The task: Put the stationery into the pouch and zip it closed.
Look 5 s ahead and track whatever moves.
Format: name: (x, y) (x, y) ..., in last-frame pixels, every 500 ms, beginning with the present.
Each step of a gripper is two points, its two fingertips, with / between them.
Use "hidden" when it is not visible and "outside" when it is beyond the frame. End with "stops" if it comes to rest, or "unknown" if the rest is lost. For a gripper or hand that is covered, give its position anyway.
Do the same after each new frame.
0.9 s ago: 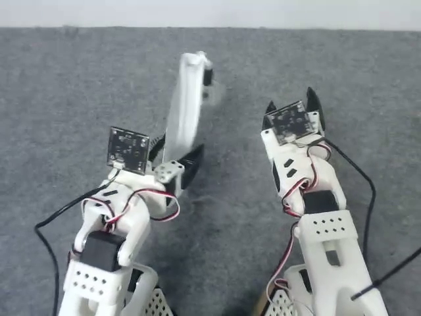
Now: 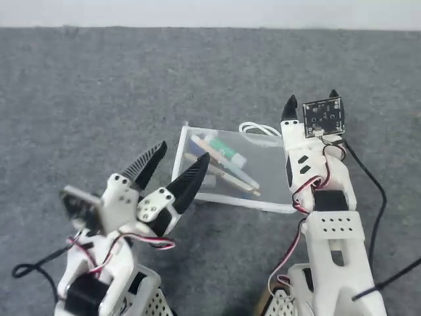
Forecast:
left gripper: (164, 141)/(209, 153) (155, 137)/(184, 144) (134, 123)/(138, 123) (137, 120)/(142, 120) (138, 119)/(144, 119) (133, 126)/(139, 126) (142, 159)/(147, 159) (142, 179)/(147, 179) (140, 195)/(145, 194) (140, 201)/(145, 200) (141, 200)/(146, 200)
right gripper: (293, 95)/(334, 90) (293, 95)/(326, 90) (292, 97)/(298, 97) (287, 106)/(292, 107) (282, 116)/(287, 117) (278, 127)/(282, 127) (279, 159)/(283, 159) (278, 184)/(283, 184) (278, 206)/(282, 205) (278, 215)/(282, 214) (278, 215)/(282, 214)

